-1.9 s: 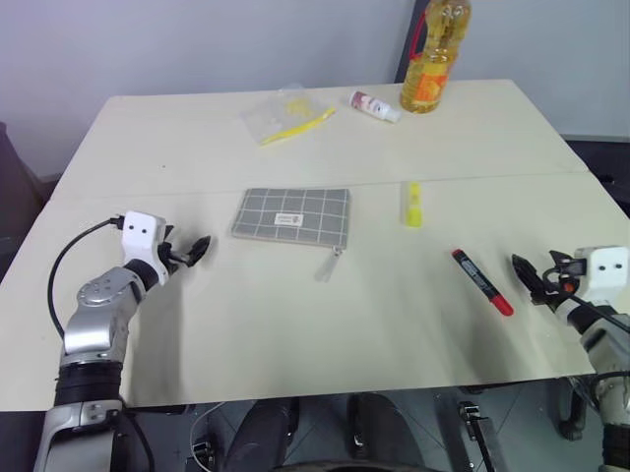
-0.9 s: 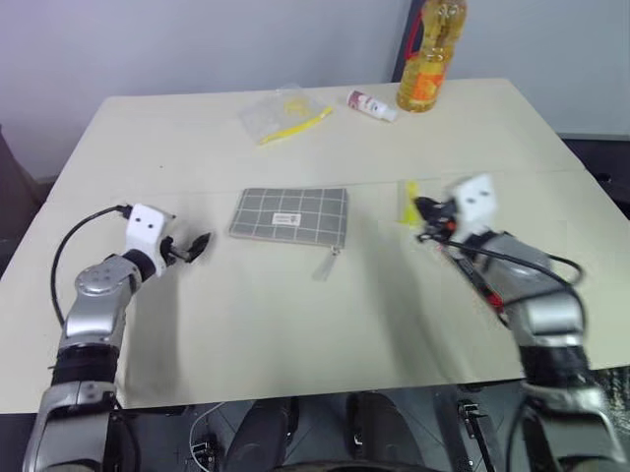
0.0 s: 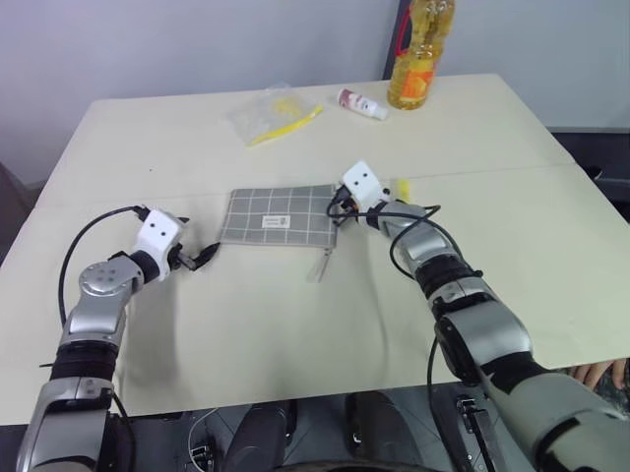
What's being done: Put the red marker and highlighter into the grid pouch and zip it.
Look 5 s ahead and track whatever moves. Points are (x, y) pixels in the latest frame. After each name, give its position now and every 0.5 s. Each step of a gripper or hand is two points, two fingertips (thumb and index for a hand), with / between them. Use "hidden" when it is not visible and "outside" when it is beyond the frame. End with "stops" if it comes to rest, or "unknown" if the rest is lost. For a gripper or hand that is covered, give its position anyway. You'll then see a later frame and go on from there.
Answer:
gray grid pouch: (281, 216) (272, 217) (268, 221) (274, 220) (289, 231) (292, 234) (291, 235) (281, 232) (268, 236) (265, 240) (264, 242)
left gripper: (190, 218)/(220, 242) (182, 221)/(212, 247) (156, 218)/(187, 245) (183, 209)/(210, 239) (210, 225)/(230, 260) (219, 230)/(231, 270) (225, 228)/(233, 272) (233, 218)/(237, 267) (233, 217)/(237, 267) (228, 222)/(235, 269) (217, 234)/(228, 275)
right gripper: (335, 202)/(352, 191) (325, 208)/(333, 200) (324, 210)/(331, 204) (327, 210)/(333, 205) (335, 214)/(341, 208) (337, 214)/(343, 208) (333, 219)/(339, 213) (327, 222)/(333, 215) (321, 219)/(330, 212) stops
human hand: (618, 386)/(586, 392) (605, 368)/(573, 379) (600, 362)/(570, 373) stops

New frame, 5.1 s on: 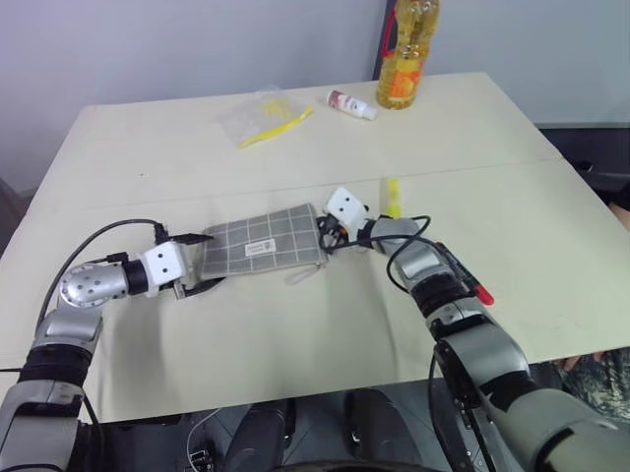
gray grid pouch: (264, 242) (264, 226) (295, 199) (318, 190) (325, 187) (310, 176) (294, 164) (307, 174) (347, 203) (369, 217) (356, 202)
red and black marker: (464, 273) (466, 274) (468, 276) (469, 276) hidden hidden hidden hidden hidden hidden (479, 281)
yellow highlighter: (393, 199) (396, 199) (399, 199) (400, 200) hidden hidden (404, 201) (404, 201) (404, 201) (404, 201) (409, 202)
left gripper: (215, 237)/(226, 276) (220, 245)/(220, 252) (259, 229)/(260, 233) (283, 222)/(284, 225) (290, 218)/(290, 221) (299, 218)/(300, 221) (308, 217)/(309, 221) (315, 217)/(315, 220) (316, 218)/(316, 222) (314, 218)/(314, 221) (305, 209)/(305, 213)
right gripper: (316, 220)/(327, 212) (315, 213)/(329, 206) (353, 204)/(374, 188) (358, 196)/(385, 181) (341, 194)/(369, 182) (325, 211)/(342, 203) (308, 228)/(314, 223) (319, 221)/(322, 217) (315, 227)/(318, 223) (324, 233)/(328, 225) (391, 237)/(399, 212)

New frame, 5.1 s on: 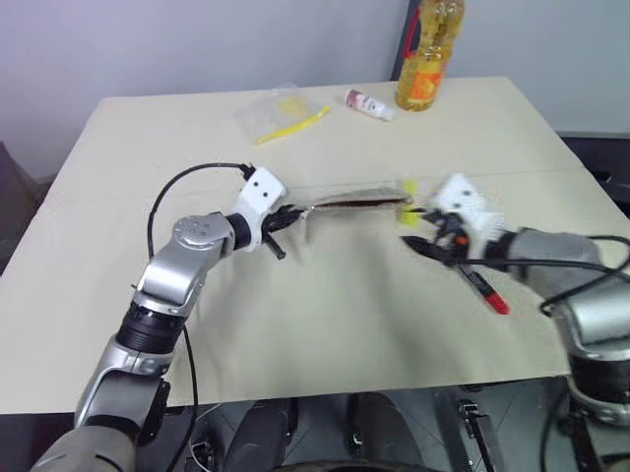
gray grid pouch: (354, 200) (348, 190) (356, 190) (363, 197) (364, 208) (358, 227) (368, 226) (361, 216) (331, 188) (316, 173) (324, 175)
red and black marker: (479, 281) (480, 281) (463, 259) (432, 223) (420, 228) (379, 237) (374, 232) (360, 218) (333, 195) hidden hidden
left gripper: (303, 207)/(304, 211) (306, 204)/(307, 208) (313, 204)/(314, 208) (318, 209)/(319, 213) (318, 219)/(319, 223) (320, 232)/(321, 235) (324, 236)/(325, 240) (314, 222)/(315, 226) (286, 195)/(287, 199) (281, 190)/(283, 193) (289, 194)/(291, 197)
right gripper: (400, 237)/(408, 210) (464, 278)/(481, 267) (458, 266)/(466, 259) (428, 227)/(433, 220) (417, 230)/(421, 222) (381, 237)/(382, 230) (364, 233)/(366, 225) (360, 217)/(370, 201) (381, 197)/(406, 172) (400, 208)/(422, 199) (410, 211)/(424, 204)

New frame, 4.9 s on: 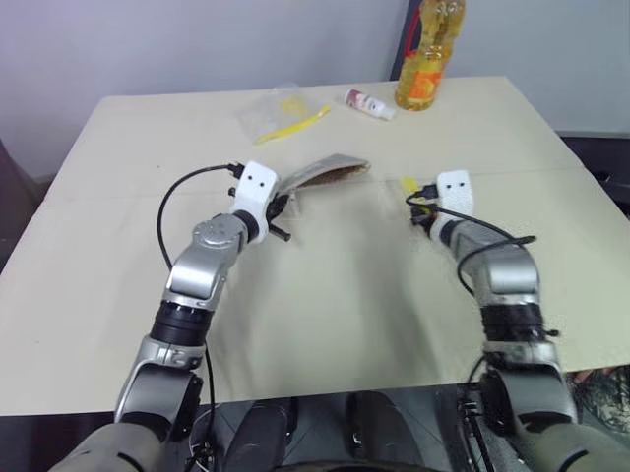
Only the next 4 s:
gray grid pouch: (322, 174) (341, 180) (356, 184) (363, 218) (372, 227) (396, 209) (398, 199) (377, 205) (364, 206)
yellow highlighter: (416, 199) (399, 201) (387, 206) (389, 231) (380, 237) hidden (411, 194) hidden hidden
left gripper: (287, 194)/(289, 197) (301, 196)/(302, 199) (312, 197)/(313, 201) (321, 223)/(322, 227) (330, 228)/(331, 232) (342, 211)/(343, 215) (343, 206)/(343, 210) (330, 207)/(330, 210) (318, 206)/(319, 210)
right gripper: (412, 210)/(425, 204) (397, 216)/(412, 207) (386, 221)/(403, 211) (390, 245)/(405, 227) (371, 251)/(388, 221) (347, 242)/(374, 216) (346, 228)/(373, 211) (376, 215)/(386, 209) (406, 208)/(408, 206)

